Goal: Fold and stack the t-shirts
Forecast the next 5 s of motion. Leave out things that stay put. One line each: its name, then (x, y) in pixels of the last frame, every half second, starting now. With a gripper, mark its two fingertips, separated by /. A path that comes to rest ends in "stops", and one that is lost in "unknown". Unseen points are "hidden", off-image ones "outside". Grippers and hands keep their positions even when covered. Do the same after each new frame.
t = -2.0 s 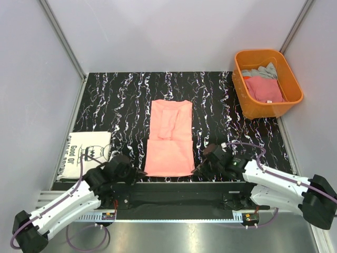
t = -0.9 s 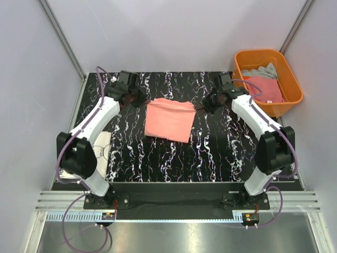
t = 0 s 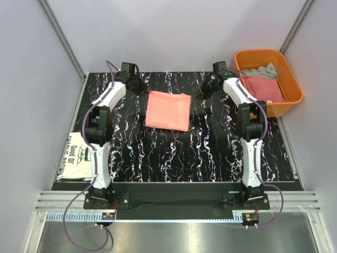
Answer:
salmon pink t-shirt: (168, 111) (168, 111) (168, 111) (168, 112) (164, 119) (157, 130) (154, 135) (154, 135) (154, 134) stops
robot's left gripper: (149, 92)/(151, 90) (139, 100)/(149, 94) (142, 124)/(151, 118) (141, 127)/(150, 121) (139, 126)/(148, 120) (159, 127)/(169, 124) (166, 135)/(173, 136) (167, 134)/(174, 135) (169, 134)/(169, 134) (167, 129)/(167, 129) (172, 123)/(172, 123)
robot's right gripper: (192, 95)/(194, 98) (190, 86)/(200, 94) (187, 89)/(195, 96) (180, 93)/(185, 99) (184, 113)/(186, 115) (178, 143)/(185, 149) (187, 137)/(189, 139) (184, 138)/(184, 138) (180, 132)/(180, 132) (172, 129)/(172, 129) (173, 131)/(173, 131)

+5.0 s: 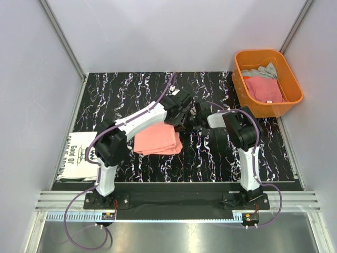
salmon pink t-shirt: (157, 133) (157, 133) (158, 133) (159, 133) (160, 133) (161, 135) (163, 138) (165, 141) (166, 143) (166, 140) (169, 132)
robot's left gripper: (173, 124)/(173, 124) (175, 128)/(175, 128) (168, 124)/(174, 125) (143, 124)/(148, 123) (145, 132)/(150, 131) (140, 137)/(150, 134) (135, 145)/(146, 141) (147, 156)/(147, 156) (159, 173)/(168, 169) (135, 123)/(148, 118) (143, 118)/(153, 115)
robot's right gripper: (173, 131)/(173, 131) (173, 131)/(173, 131) (179, 131)/(179, 131) (182, 119)/(183, 120) (167, 127)/(170, 129) (178, 143)/(182, 146) (181, 145)/(191, 151) (187, 155)/(196, 164) (189, 151)/(197, 161) (191, 147)/(192, 148) (193, 116)/(199, 120)

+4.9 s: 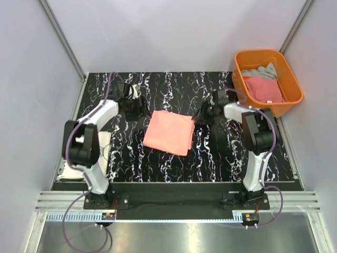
robot's left gripper: (140, 119)/(151, 117) (149, 111)/(157, 109) (153, 113)/(157, 112) (154, 111)/(154, 111) (142, 109)/(151, 106) (157, 132)/(159, 131) (154, 138)/(155, 138) (150, 132)/(154, 131) (145, 143)/(149, 141) (151, 127)/(155, 125) (149, 124)/(153, 121)
robot's right gripper: (192, 119)/(196, 122) (191, 117)/(196, 120) (191, 119)/(194, 121) (193, 118)/(193, 118) (193, 115)/(200, 119) (170, 134)/(172, 135) (171, 148)/(171, 148) (176, 149)/(178, 150) (187, 149)/(188, 151) (180, 120)/(183, 122) (195, 117)/(197, 120)

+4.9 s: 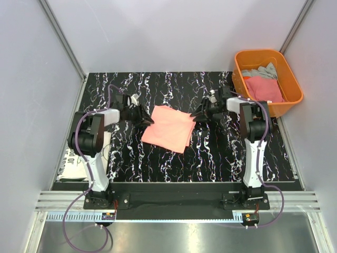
salmon pink t-shirt: (169, 129) (169, 128) (168, 128) (168, 128) (168, 128) (168, 128) (168, 128) (177, 132) (180, 138) (181, 140) (181, 141)
robot's left gripper: (150, 124)/(154, 122) (154, 105)/(157, 102) (151, 107)/(157, 103) (124, 116)/(134, 110) (105, 145)/(114, 132) (99, 150)/(107, 135) (100, 147)/(108, 132) (116, 141)/(124, 127) (147, 134)/(154, 121) (157, 138)/(163, 125) (165, 133)/(169, 124)
robot's right gripper: (191, 117)/(193, 120) (194, 112)/(196, 116) (191, 111)/(195, 116) (172, 130)/(187, 128) (164, 147)/(170, 137) (156, 146)/(160, 135) (157, 140)/(157, 139) (170, 146)/(170, 144) (174, 147)/(175, 145) (176, 143)/(176, 142) (179, 142)/(180, 141)

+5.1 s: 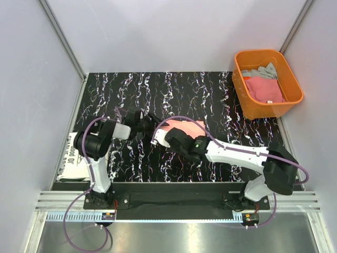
salmon pink t-shirt: (181, 141) (175, 142) (144, 137) (126, 127) (113, 124) (103, 124) (95, 119) (92, 121) (91, 126) (91, 131) (91, 136)
robot's left gripper: (165, 132)/(168, 125) (160, 128)/(160, 128) (130, 123)/(130, 123) (110, 109)/(110, 108) (94, 106)/(94, 106) (82, 108)/(82, 108) (75, 102)/(75, 102) (71, 104)/(71, 104) (69, 116)/(69, 116) (68, 123)/(68, 122) (67, 136)/(67, 136)
robot's right gripper: (180, 142)/(180, 141) (181, 149)/(192, 134) (186, 150)/(200, 137) (184, 149)/(199, 136) (185, 149)/(199, 136) (184, 149)/(198, 136) stops

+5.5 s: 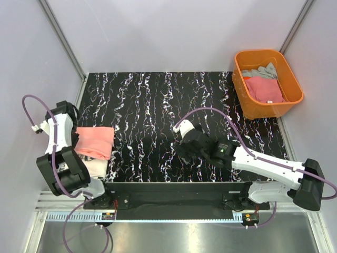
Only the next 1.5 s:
salmon pink t-shirt: (92, 142) (88, 150) stops
robot's left gripper: (70, 153)/(70, 153) (62, 169)/(68, 152) (133, 137)/(148, 128) (153, 158)/(157, 153)
robot's right gripper: (183, 153)/(197, 140) (181, 154)/(195, 142) (183, 163)/(198, 160) (196, 158)/(201, 165)

